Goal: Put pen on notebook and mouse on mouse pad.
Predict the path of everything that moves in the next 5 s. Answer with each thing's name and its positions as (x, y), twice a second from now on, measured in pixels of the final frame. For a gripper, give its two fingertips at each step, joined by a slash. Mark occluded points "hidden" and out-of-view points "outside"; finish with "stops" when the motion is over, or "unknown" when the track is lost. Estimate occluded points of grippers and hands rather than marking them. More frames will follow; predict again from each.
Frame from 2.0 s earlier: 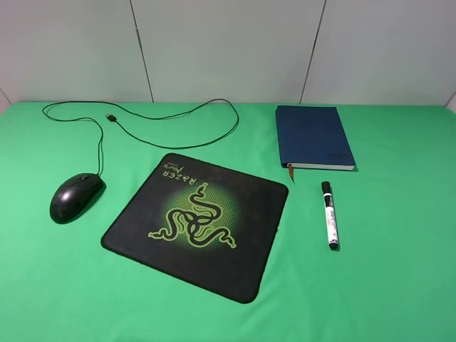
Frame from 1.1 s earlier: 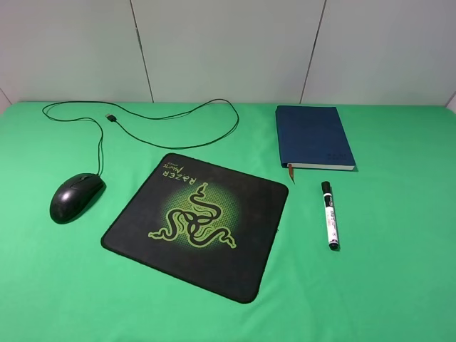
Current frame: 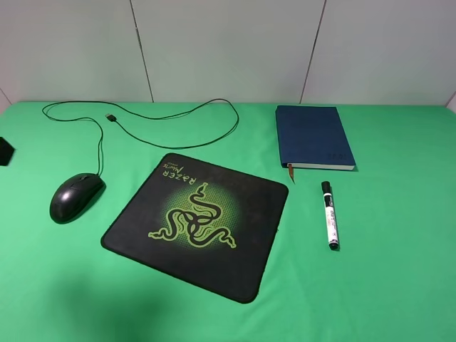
black wired mouse: (77, 197) (77, 197) (77, 197) (77, 197) (77, 197) (76, 198) (72, 194) (61, 177) (90, 186) (142, 194) (171, 211)
left gripper: (0, 154)/(11, 158) (1, 170)/(58, 175) (22, 173)/(78, 179) (38, 181)/(91, 188) (53, 195)/(100, 201) (60, 195)/(92, 202) (57, 191)/(89, 198) (46, 176)/(80, 181) (73, 184)/(111, 190) (125, 192)/(163, 198) (154, 210)/(191, 216)

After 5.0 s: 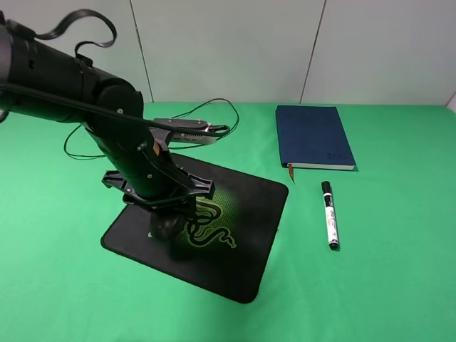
black wired mouse: (170, 210) (183, 216) (183, 216) (182, 220) stops
left gripper: (152, 209)/(190, 215) (166, 214)/(202, 219) (165, 213)/(206, 218) (157, 210)/(214, 219) (136, 187)/(199, 198) (34, 155)/(115, 170) outside outside outside outside outside

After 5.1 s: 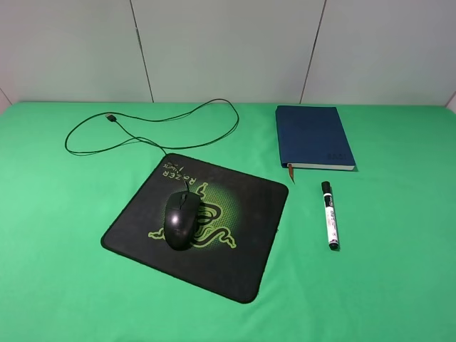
right gripper: outside outside outside outside (353, 177)/(423, 166) (326, 178)/(381, 174) (316, 202)/(367, 197) (312, 207)/(360, 200) (306, 207)/(354, 197) (308, 215)/(355, 201) (306, 214)/(353, 199)

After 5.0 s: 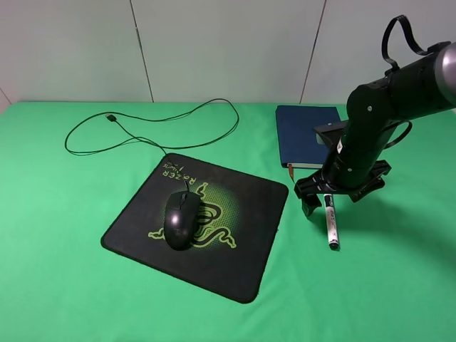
black and white marker pen: (330, 215) (330, 216) (336, 219) (335, 211) (325, 171) (304, 127) (310, 126) (321, 135) (323, 137) (330, 137) (331, 137)
right gripper: (306, 214)/(353, 199) (309, 216)/(348, 204) (325, 213)/(335, 209) (324, 207)/(334, 202) (313, 165)/(324, 162) (292, 121)/(304, 117) (301, 121)/(312, 118) (310, 129)/(324, 126) (296, 130)/(336, 127) (295, 130)/(337, 126) (297, 121)/(339, 118)

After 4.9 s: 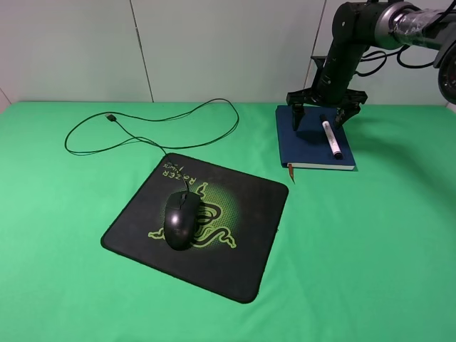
right gripper: (295, 130)/(337, 126) (302, 93)/(347, 91) (324, 56)/(377, 56) (389, 40)/(447, 40) outside outside outside outside outside outside outside

